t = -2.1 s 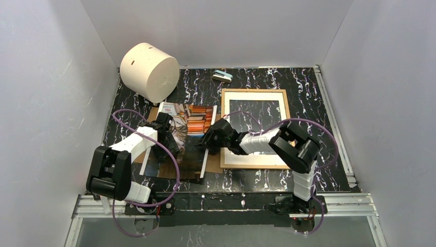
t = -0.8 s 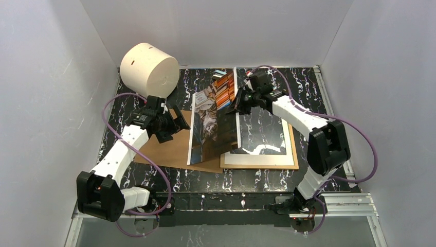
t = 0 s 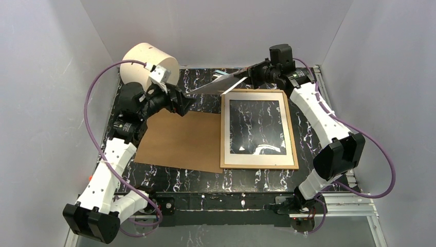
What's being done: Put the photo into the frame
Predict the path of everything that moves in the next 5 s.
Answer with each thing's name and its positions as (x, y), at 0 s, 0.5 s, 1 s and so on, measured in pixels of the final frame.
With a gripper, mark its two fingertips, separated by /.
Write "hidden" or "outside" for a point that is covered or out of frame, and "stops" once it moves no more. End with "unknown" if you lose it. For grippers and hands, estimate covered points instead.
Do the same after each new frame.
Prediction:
printed photo with white back: (219, 85) (217, 87) (217, 90) (217, 91) (218, 89) (221, 90) (225, 95) (232, 104) (252, 123) (257, 126) (258, 126)
robot's left gripper: (181, 88)/(196, 97) (195, 90)/(199, 98) (200, 95)/(200, 95) (198, 90)/(198, 90) (196, 87)/(196, 87) (197, 86)/(197, 86) (197, 85)/(197, 85) (183, 70)/(199, 85) (178, 88)/(196, 88) (190, 99)/(205, 96) (210, 113)/(224, 110)
robot's right gripper: (236, 75)/(236, 75) (235, 76)/(235, 76) (235, 80)/(235, 80) (249, 65)/(252, 84) (249, 68)/(259, 60) (245, 86)/(251, 70) (248, 90)/(248, 90) (252, 93)/(252, 93) (277, 114)/(277, 114) stops

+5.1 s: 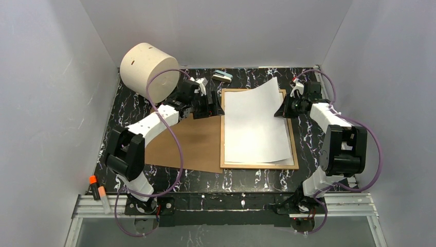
printed photo with white back: (258, 126) (258, 126) (258, 127) (258, 127) (258, 128) (258, 128) (258, 129) (263, 134) (266, 138) (269, 140) (271, 142)
brown backing board: (183, 139) (183, 139) (183, 139) (183, 139) (183, 139) (183, 139) (183, 140) (184, 143) (182, 145) (180, 147) (178, 148)
wooden picture frame: (257, 128) (257, 128) (257, 128) (257, 128) (257, 128) (257, 128) (258, 129) (263, 134) (266, 138) (269, 140) (271, 142)
robot's left gripper: (210, 115)/(224, 112) (210, 120)/(223, 116) (210, 123)/(223, 118) (206, 127)/(220, 123) (180, 145)/(194, 138) (165, 158)/(181, 147) (163, 166)/(179, 155) (162, 172)/(178, 160) (163, 170)/(178, 157) (157, 173)/(170, 158) (154, 172)/(164, 156)
robot's right gripper: (275, 114)/(276, 115) (272, 114)/(283, 118) (284, 116)/(300, 120) (260, 112)/(271, 118) (211, 128)/(221, 130) (198, 111)/(210, 110) (205, 116)/(217, 112) (209, 130)/(221, 123) (212, 143)/(223, 138) (208, 144)/(220, 144) (206, 138)/(219, 138)

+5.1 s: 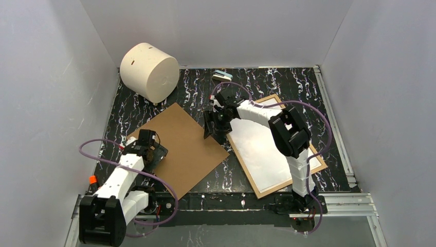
brown backing board: (178, 149) (181, 146) (189, 139) stops
robot's left gripper: (154, 172)/(164, 155) (157, 169)/(165, 154) (167, 165)/(174, 149) (164, 172)/(173, 154) (173, 170)/(181, 154) (171, 172)/(179, 157) (171, 172)/(179, 157) (169, 177)/(179, 161) (176, 176)/(184, 161) (177, 172)/(185, 157) (171, 175)/(181, 159)
robot's right gripper: (205, 137)/(218, 136) (202, 136)/(213, 136) (196, 135)/(207, 136) (214, 133)/(229, 132) (213, 135)/(226, 135) (212, 136)/(224, 136) (209, 129)/(221, 131) (217, 141)/(231, 140) (217, 141)/(230, 141) (213, 142)/(224, 142) (220, 143)/(233, 141)

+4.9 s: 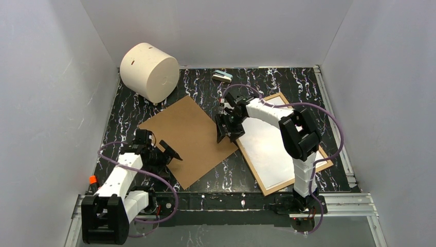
robot's left gripper: (172, 175)/(182, 159) (173, 178)/(186, 164) (178, 176)/(190, 162) (178, 177)/(189, 163) (184, 172)/(194, 158) (176, 178)/(188, 162) (177, 178)/(189, 163) (181, 176)/(192, 163) (185, 172)/(195, 159) (180, 176)/(192, 161) (174, 173)/(187, 159)
robot's right gripper: (217, 142)/(231, 141) (221, 142)/(234, 141) (221, 142)/(233, 141) (220, 142)/(232, 142) (212, 141)/(222, 143) (221, 143)/(234, 143) (224, 142)/(238, 142) (224, 142)/(236, 143) (214, 142)/(225, 144) (219, 137)/(232, 137) (219, 131)/(233, 130)

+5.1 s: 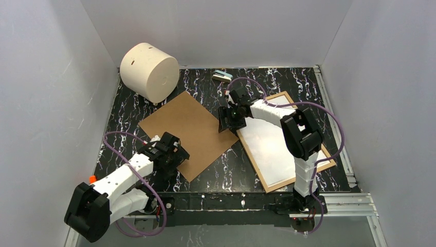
brown backing board: (189, 135) (188, 136) (188, 138) (189, 136) (189, 136) (189, 136) (189, 136) (189, 137) (189, 138) (193, 134) (206, 128)
robot's left gripper: (175, 172)/(187, 158) (180, 169)/(190, 156) (178, 171)/(188, 158) (185, 170)/(194, 156) (171, 158)/(183, 142) (149, 150)/(159, 135) (157, 144)/(164, 132) (157, 141)/(163, 130) (157, 142)/(163, 131) (158, 141)/(164, 130) (175, 138)/(182, 128)
robot's right gripper: (219, 131)/(232, 130) (218, 131)/(230, 131) (218, 134)/(230, 135) (213, 138)/(223, 139) (214, 128)/(226, 128) (208, 113)/(220, 114) (204, 114)/(213, 115) (206, 116)/(214, 118) (207, 116)/(215, 120) (208, 109)/(215, 114) (221, 99)/(228, 103)

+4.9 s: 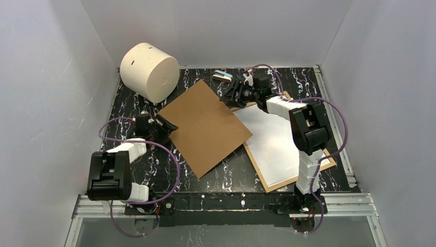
printed photo with white back: (279, 139) (279, 139) (279, 139) (279, 139) (279, 139) (279, 139) (279, 139) (279, 139) (279, 139) (279, 139) (267, 141)
brown backing board: (204, 127) (216, 133) (216, 133) (218, 132) (219, 130) (221, 126) (236, 102) (267, 63) (302, 72) (308, 77) (289, 81)
wooden picture frame: (279, 139) (279, 139) (279, 139) (279, 139) (279, 139) (279, 139) (279, 139) (279, 139) (279, 139) (279, 139) (267, 141)
robot's left gripper: (172, 138)/(179, 128) (184, 140)/(190, 131) (184, 141)/(191, 131) (187, 140)/(194, 131) (187, 140)/(194, 131) (188, 140)/(195, 132) (180, 143)/(191, 132) (200, 143)/(212, 134) (233, 132)/(241, 126) (237, 133)/(241, 131) (234, 133)/(237, 133)
robot's right gripper: (219, 99)/(225, 104) (232, 112)/(241, 117) (238, 115)/(248, 119) (238, 118)/(248, 121) (237, 108)/(243, 111) (234, 120)/(236, 121) (247, 100)/(247, 100) (276, 75)/(276, 75) (302, 83)/(302, 83) (307, 90)/(307, 90) (297, 92)/(297, 92)

